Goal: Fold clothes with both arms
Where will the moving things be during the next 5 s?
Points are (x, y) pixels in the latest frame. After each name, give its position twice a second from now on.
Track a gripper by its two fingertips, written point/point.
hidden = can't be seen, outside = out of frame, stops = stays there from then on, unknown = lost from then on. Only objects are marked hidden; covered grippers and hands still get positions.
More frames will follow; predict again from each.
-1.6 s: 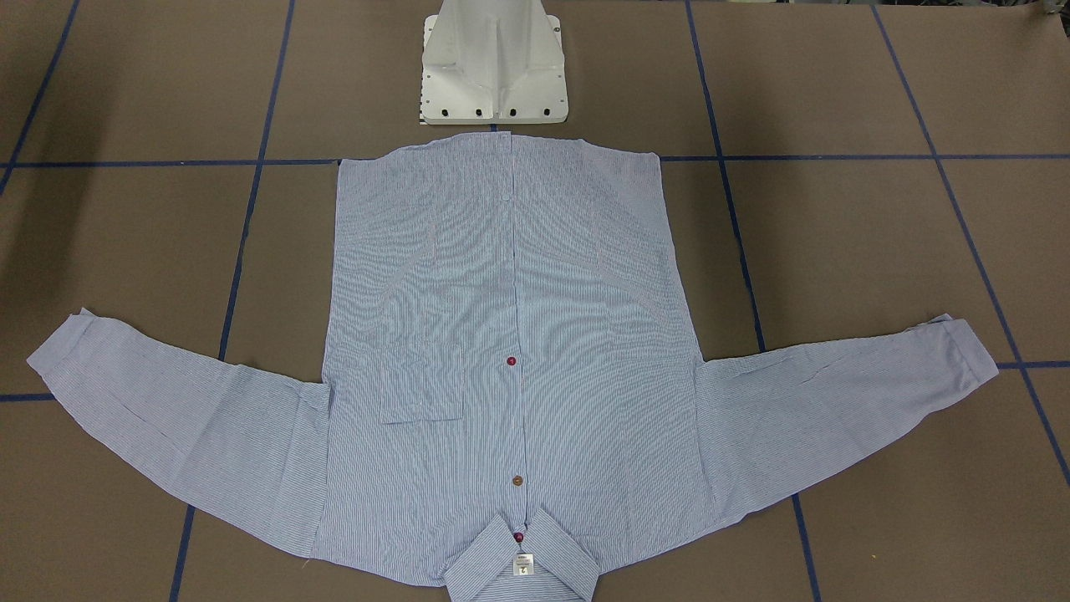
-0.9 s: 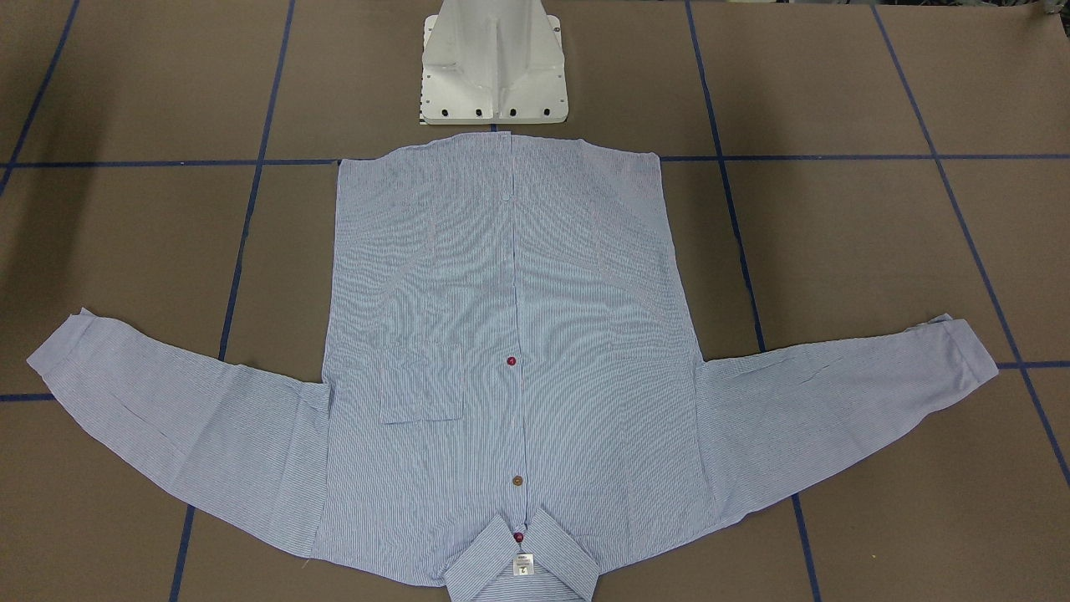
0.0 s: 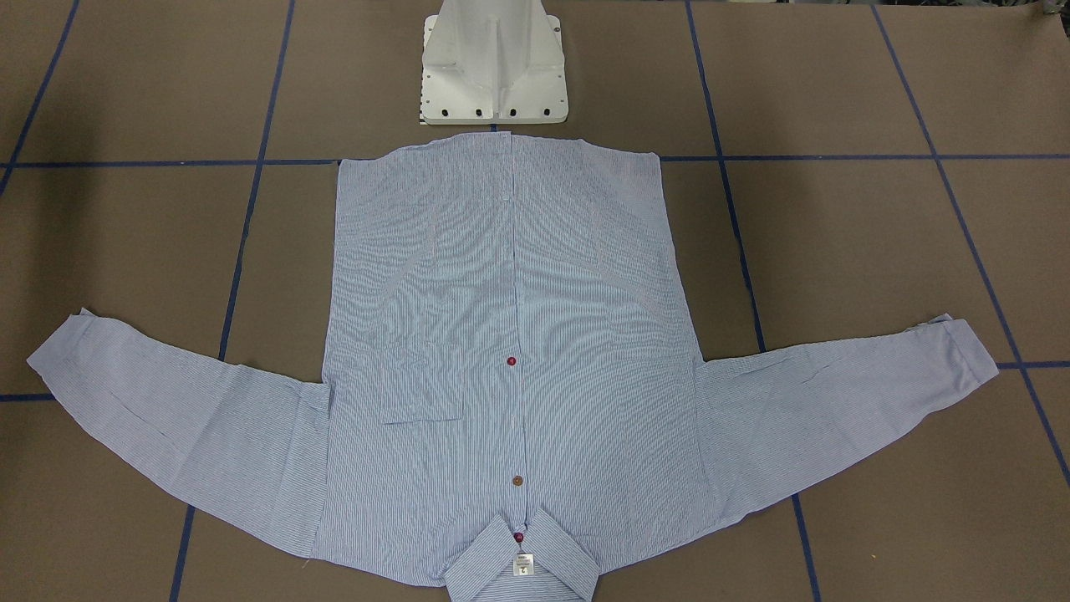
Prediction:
light blue striped shirt: (510, 380) (510, 380) (510, 380) (510, 380) (510, 380) (510, 380) (510, 380) (517, 380) (525, 380) (537, 379) (552, 378)
robot's right gripper: outside outside (12, 304)/outside (74, 320)/(26, 313) (93, 326)/(56, 318) (87, 330)/(54, 321) (88, 330)/(64, 323) (91, 325)/(88, 324) (122, 343)/(118, 342) (278, 360)/(273, 359) (450, 368)/(445, 368)

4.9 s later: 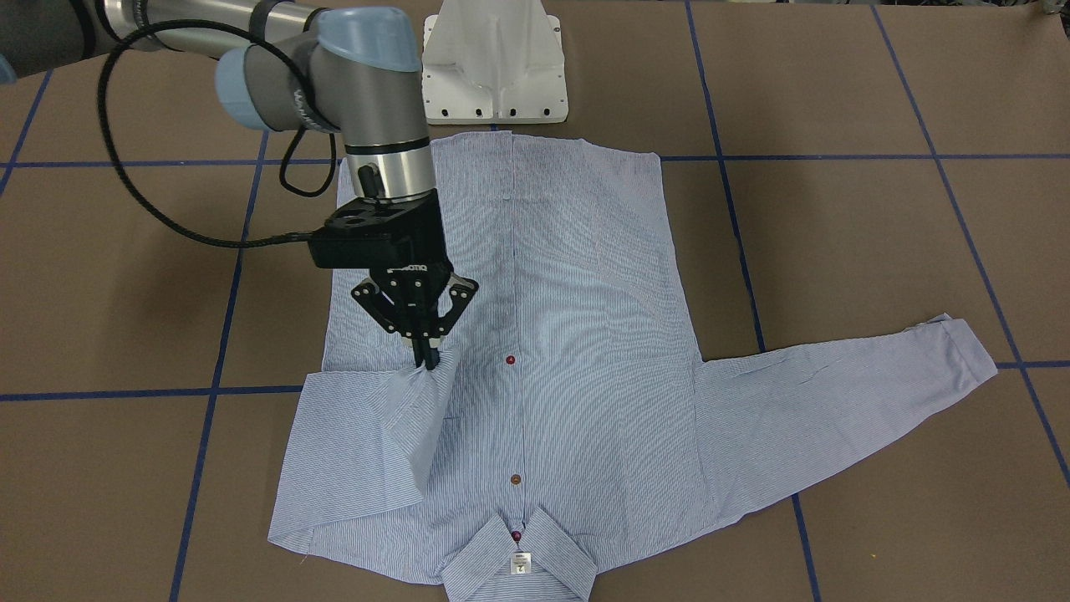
robot's left gripper: outside outside outside outside outside outside/(1045, 246) outside/(1024, 265) (1007, 306)/(950, 290) (968, 313)/(916, 298) (954, 326)/(898, 302) (979, 324)/(921, 302)
robot's right gripper: (424, 367)/(419, 367) (513, 369)/(509, 369) (557, 374)/(553, 374) (610, 367)/(573, 361) (594, 377)/(524, 360) (415, 390)/(336, 380) (184, 331)/(97, 334) (56, 283)/outside (45, 279)/outside stops

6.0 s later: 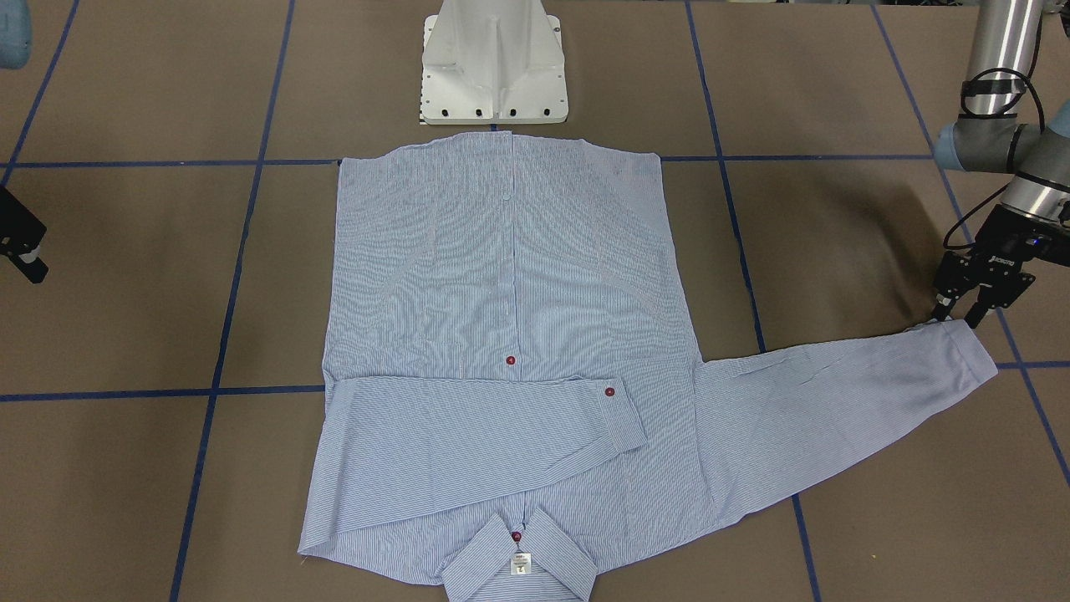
light blue striped shirt: (558, 375) (558, 375) (553, 375) (548, 375) (542, 375) (530, 372) (517, 370) stops
robot's left gripper: (966, 327)/(937, 320) (960, 331)/(938, 326) (954, 330)/(954, 330) (949, 334)/(948, 334) (810, 349)/(809, 349) (584, 310)/(583, 310) (511, 303)/(510, 303) (483, 303)/(482, 303) (457, 287)/(430, 280) (480, 264)/(419, 241) (561, 229)/(502, 199)
robot's right gripper: (40, 278)/outside (40, 279)/outside (40, 279)/outside (39, 280)/outside (38, 281)/outside (37, 281)/outside (36, 281)/outside (35, 281)/outside (34, 280)/outside (56, 278)/outside (170, 243)/(99, 245)

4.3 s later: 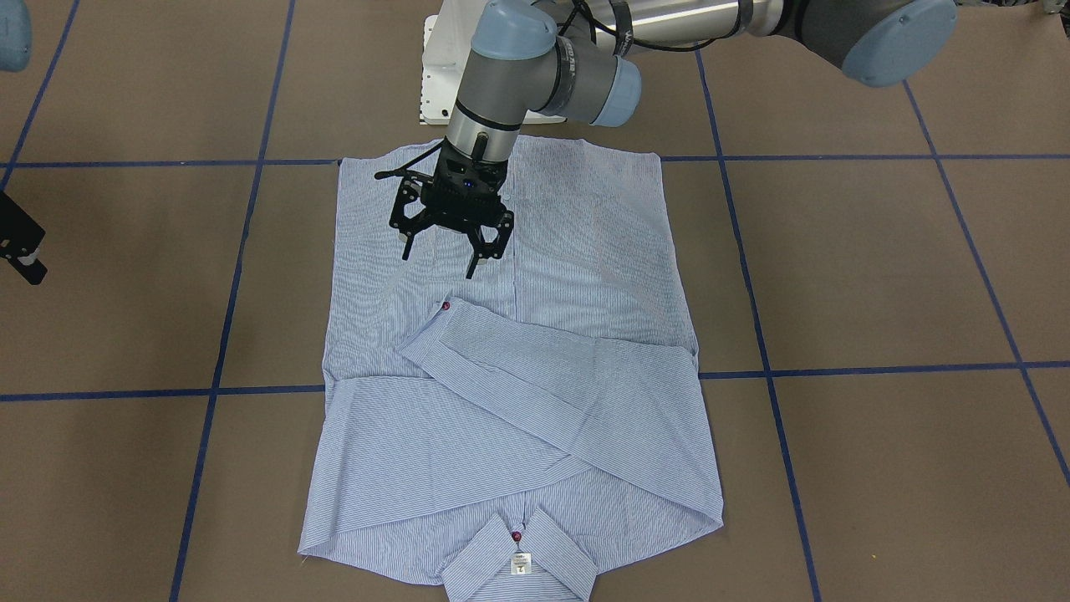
robot's left gripper: (466, 274)/(411, 257) (516, 241)/(456, 212) (645, 205)/(585, 177) (720, 191)/(662, 176) (699, 168)/(648, 162) (676, 155)/(640, 154) (667, 157)/(644, 157) (664, 160)/(642, 159) (661, 162)/(640, 162) (658, 165)/(641, 165) (647, 164)/(647, 164)
robot's right gripper: (40, 279)/outside (116, 266)/(40, 270) (256, 193)/(194, 192) (293, 152)/(234, 151) stops

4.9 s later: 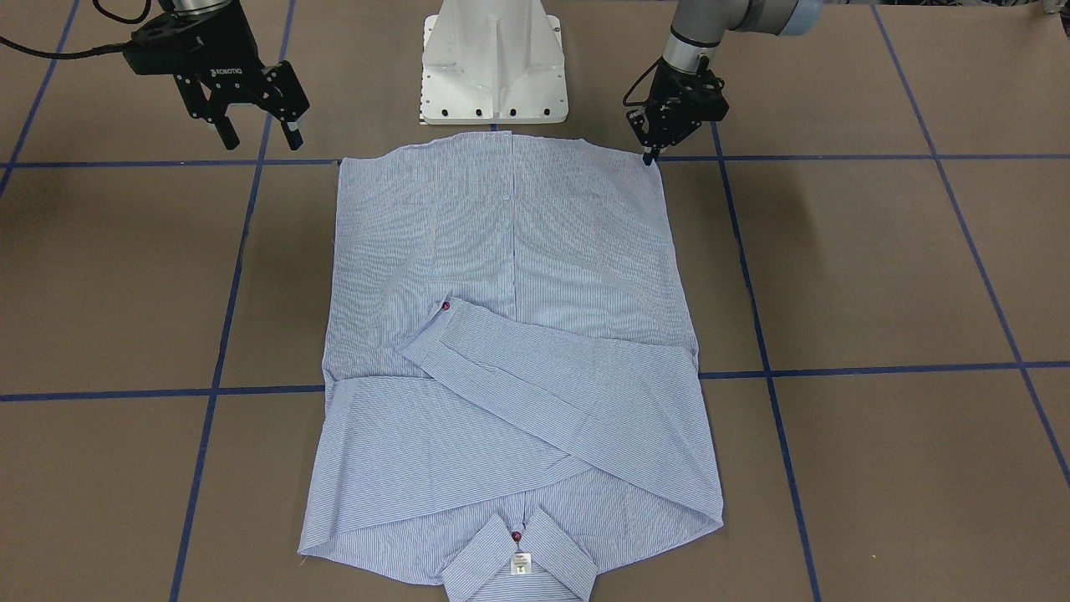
robot's left gripper: (648, 165)/(647, 165) (637, 162)/(637, 162) (631, 160)/(631, 160) (630, 160)/(629, 160) (629, 160)/(629, 160) (629, 160)/(628, 160) (629, 160)/(628, 160) (629, 160)/(629, 160) (629, 160)/(628, 160) (627, 159)/(627, 159) (620, 147)/(619, 147)
robot's right gripper: (297, 150)/(238, 149) (313, 142)/(259, 139) (334, 132)/(287, 128) (341, 143)/(311, 139) (355, 162)/(331, 160) (352, 167)/(328, 164) (350, 168)/(330, 165) (363, 165)/(343, 162) (360, 167)/(344, 164) (350, 168)/(343, 166) (347, 160)/(346, 160)

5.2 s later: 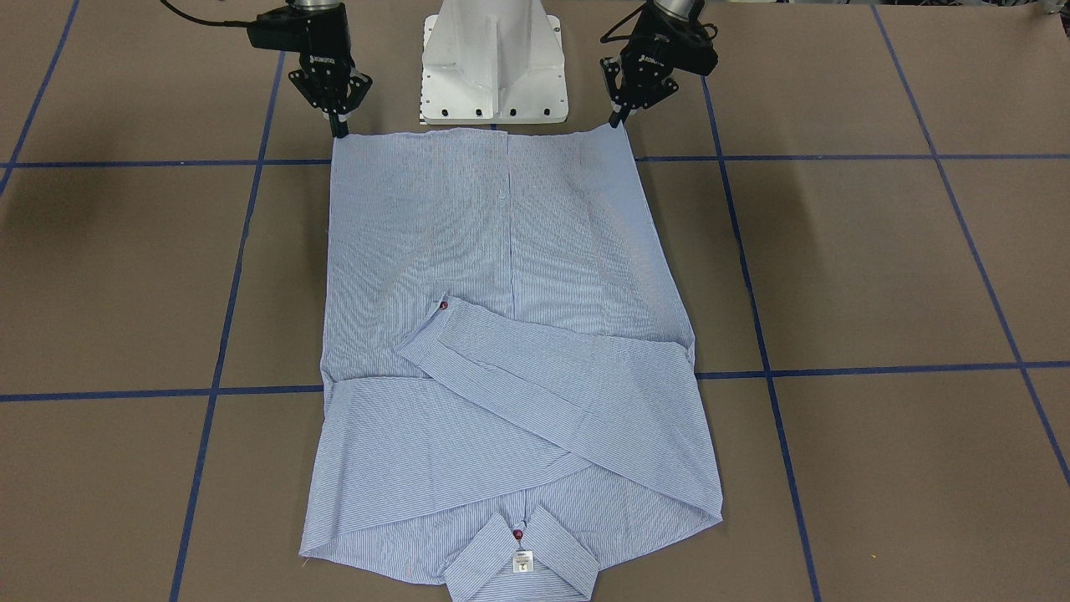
light blue striped shirt: (508, 361) (506, 324) (503, 286) (503, 280) (506, 318) (508, 342) stops
robot's left gripper: (615, 128)/(614, 128) (628, 10)/(628, 9) (663, 66)/(662, 65) (652, 167)/(651, 167) (668, 229)/(667, 229) (668, 308)/(667, 308) (672, 337)/(672, 337) (697, 352)/(696, 352) (708, 358)/(706, 357) (717, 340)/(678, 328) (740, 286)/(679, 268)
robot's right gripper: (341, 138)/(341, 138) (324, 50)/(323, 49) (308, 53)/(307, 52) (282, 128)/(281, 128) (298, 270)/(297, 270) (307, 339)/(306, 339) (313, 374)/(312, 374) (303, 382)/(302, 382) (305, 388)/(302, 388) (344, 381)/(295, 372) (328, 353)/(259, 345)

